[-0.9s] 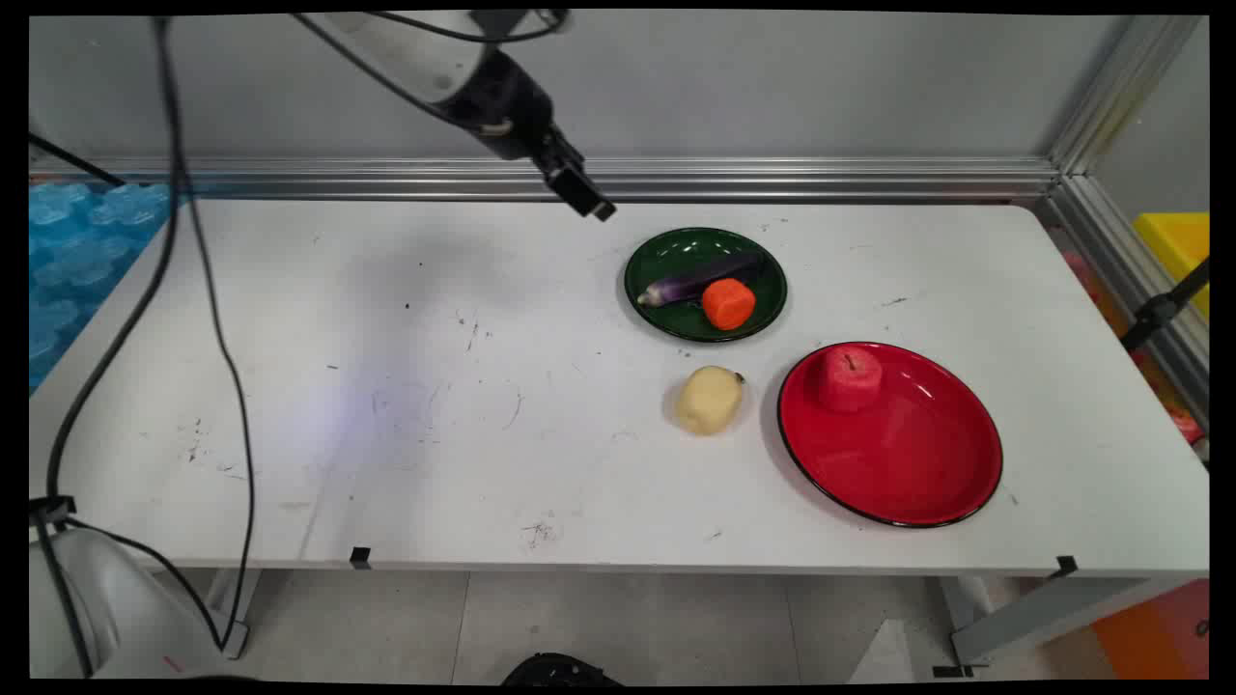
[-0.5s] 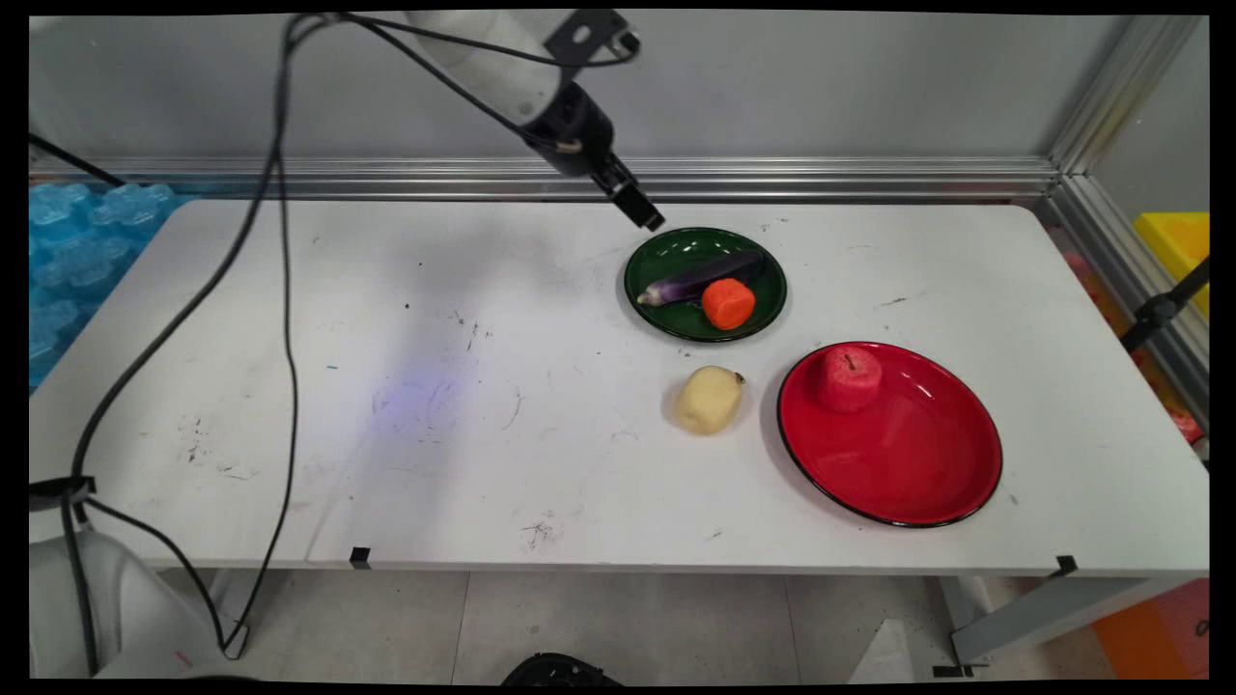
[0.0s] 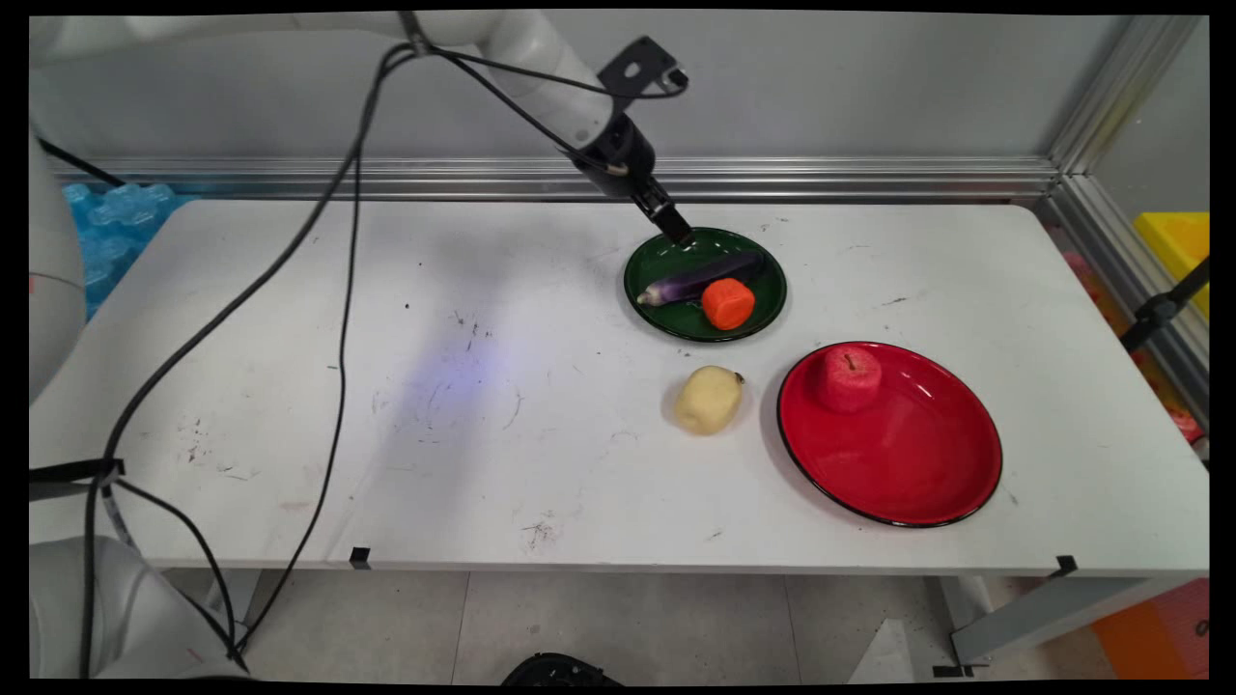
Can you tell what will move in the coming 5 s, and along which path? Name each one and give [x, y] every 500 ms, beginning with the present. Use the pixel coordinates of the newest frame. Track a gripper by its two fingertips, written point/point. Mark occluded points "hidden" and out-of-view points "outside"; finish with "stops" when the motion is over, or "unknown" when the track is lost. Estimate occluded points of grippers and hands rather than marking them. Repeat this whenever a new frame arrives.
purple eggplant: [703, 278] [703, 278] [703, 278] [703, 278] [693, 270] [688, 254] [659, 226] [606, 233] [592, 272] [589, 317] [587, 344]
robot gripper: [684, 239]/[691, 237] [704, 252]/[708, 243] [719, 264]/[721, 249] [726, 272]/[724, 253] [717, 266]/[715, 253] [709, 250]/[709, 238] [680, 220]/[685, 212] [626, 233]/[639, 223] [607, 276]/[625, 263] [598, 324]/[619, 308] [593, 353]/[616, 336]

